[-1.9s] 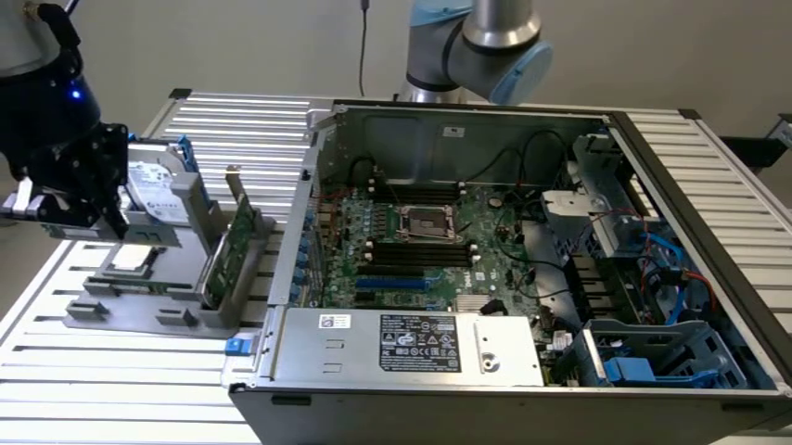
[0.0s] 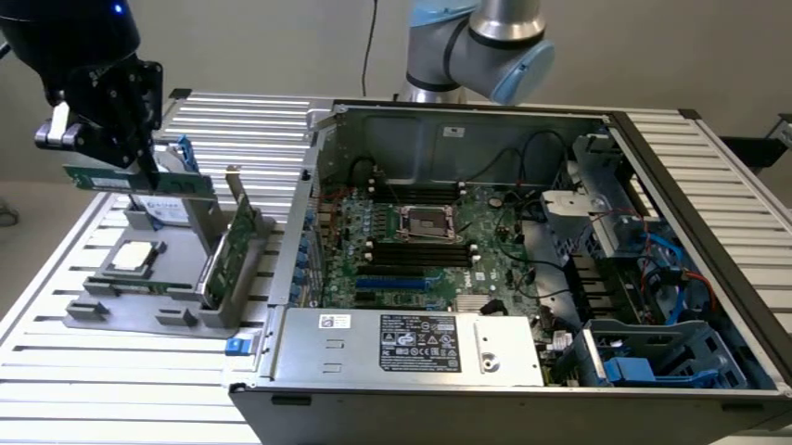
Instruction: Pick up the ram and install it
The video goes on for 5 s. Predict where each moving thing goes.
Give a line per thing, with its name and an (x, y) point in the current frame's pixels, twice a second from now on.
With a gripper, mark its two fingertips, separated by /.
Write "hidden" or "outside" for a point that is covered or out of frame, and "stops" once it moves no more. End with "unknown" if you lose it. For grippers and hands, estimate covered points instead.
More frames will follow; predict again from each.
green RAM stick: (139, 182) (153, 176) (167, 172) (182, 169) (199, 168) (218, 167) (240, 166) (262, 165) (283, 164) (309, 164) (335, 163)
gripper: (148, 182)/(146, 185) (161, 177)/(160, 179) (176, 172)/(174, 174) (191, 169)/(190, 172) (208, 167)/(206, 170) (225, 165)/(223, 168) (243, 164)/(242, 167) (266, 164)/(265, 167) (291, 165)/(290, 167) (316, 165)/(315, 167) (341, 164)/(340, 167)

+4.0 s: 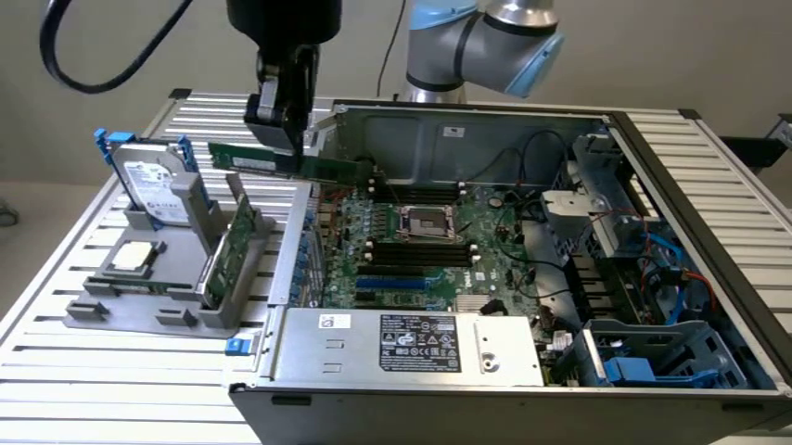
green RAM stick: (283, 164) (309, 164) (335, 163) (359, 162) (377, 161) (394, 160) (406, 159) (412, 156) (417, 154) (422, 151) (427, 148)
gripper: (291, 165)/(290, 167) (316, 165)/(315, 167) (341, 164)/(340, 167) (365, 163)/(365, 165) (384, 161)/(383, 164) (399, 160)/(399, 163) (411, 159)/(411, 161) (422, 158)/(423, 160) (430, 156)/(430, 158) (430, 151)/(430, 154) (430, 148)/(430, 150)

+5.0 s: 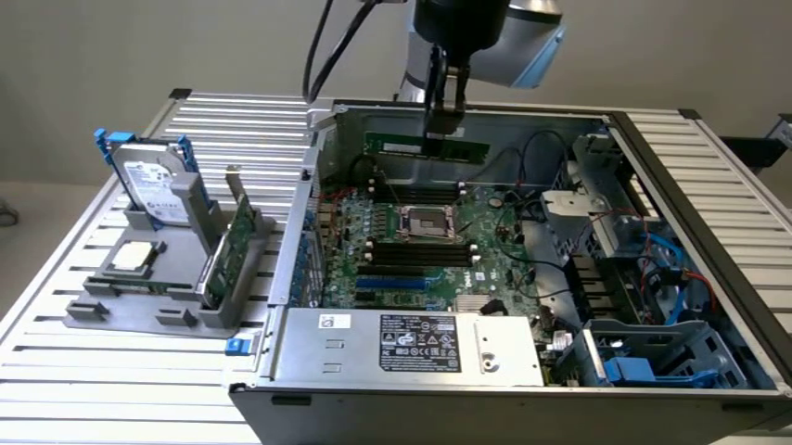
green RAM stick: (427, 148) (429, 150) (432, 152) (431, 155) (430, 158) (429, 159) (429, 159) (429, 160) (429, 162) (428, 170) (428, 179)
gripper: (430, 148)/(430, 150) (433, 148)/(433, 151) (435, 152)/(435, 154) (433, 155)/(434, 157) (432, 158)/(433, 160) (432, 159)/(432, 161) (432, 159)/(432, 161) (432, 159)/(432, 161) (432, 160)/(432, 162) (432, 169)/(432, 171) (431, 180)/(432, 182)

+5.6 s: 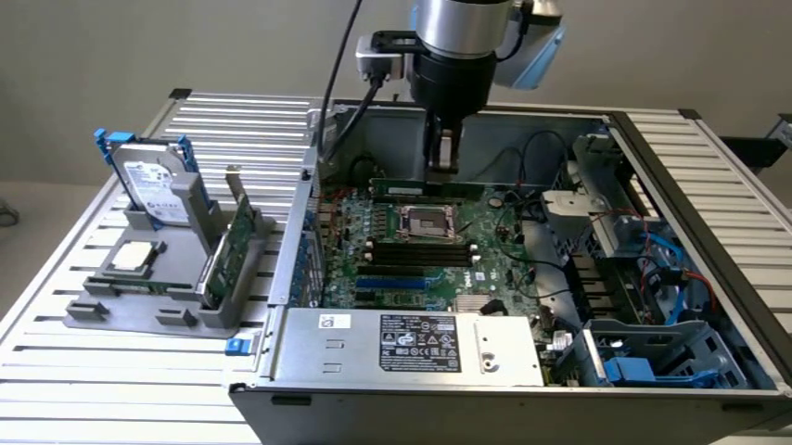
green RAM stick: (427, 190) (426, 197) (426, 204) (425, 211) (424, 217) (424, 223) (423, 229) (422, 234) (422, 239) stops
gripper: (431, 189)/(431, 191) (430, 196)/(430, 198) (429, 202)/(429, 204) (429, 210)/(429, 213) (428, 217)/(428, 219) (427, 223)/(428, 225) (427, 228)/(427, 230) (426, 233)/(426, 235) (425, 238)/(425, 240) stops

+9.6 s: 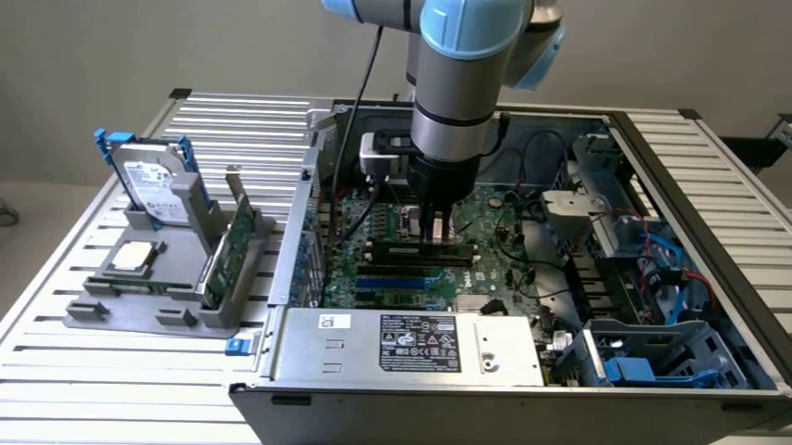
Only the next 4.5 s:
gripper: (426, 249)/(426, 251) (426, 250)/(427, 252) (426, 250)/(426, 253) (426, 251)/(426, 253) (426, 252)/(426, 254) (426, 253)/(426, 255) (426, 253)/(426, 256) (426, 245)/(426, 259) (426, 234)/(426, 252) (424, 228)/(425, 243)

